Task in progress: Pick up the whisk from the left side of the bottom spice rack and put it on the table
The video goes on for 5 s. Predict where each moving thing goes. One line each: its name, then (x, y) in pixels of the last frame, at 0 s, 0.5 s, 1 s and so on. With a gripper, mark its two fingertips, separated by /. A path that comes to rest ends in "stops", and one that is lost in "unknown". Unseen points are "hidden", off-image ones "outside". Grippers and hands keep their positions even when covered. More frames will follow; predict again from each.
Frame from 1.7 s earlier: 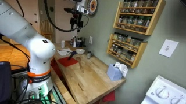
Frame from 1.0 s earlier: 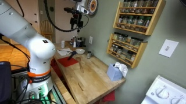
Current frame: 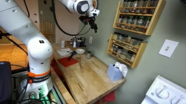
gripper: (96, 32)/(92, 29) (101, 34)/(99, 30) (104, 37)/(103, 31) (105, 38)/(104, 33) (106, 37)/(105, 32) (109, 38)/(108, 32) (110, 40)/(109, 34) (111, 39)/(110, 34) (111, 37)/(110, 35) stops

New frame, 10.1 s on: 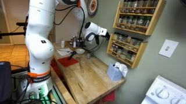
thin metal whisk: hidden hidden hidden (109, 38) (104, 38) (97, 43) (93, 49) (90, 54) (89, 58) (91, 62) (91, 65)
gripper: (111, 38)/(111, 37) (111, 38)/(111, 38) (111, 37)/(111, 37) (111, 37)/(110, 37) (104, 38)/(104, 38) (97, 43)/(97, 43) (92, 50)/(92, 50) (89, 55)/(89, 54) (89, 59)/(88, 59) (90, 63)/(90, 63) (91, 66)/(91, 66)

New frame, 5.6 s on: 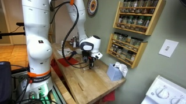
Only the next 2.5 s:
gripper: (90, 69)/(90, 68) (91, 69)/(90, 69) (89, 69)/(89, 69) (92, 69)/(91, 66) (91, 60)/(91, 55) (86, 54)/(85, 50)

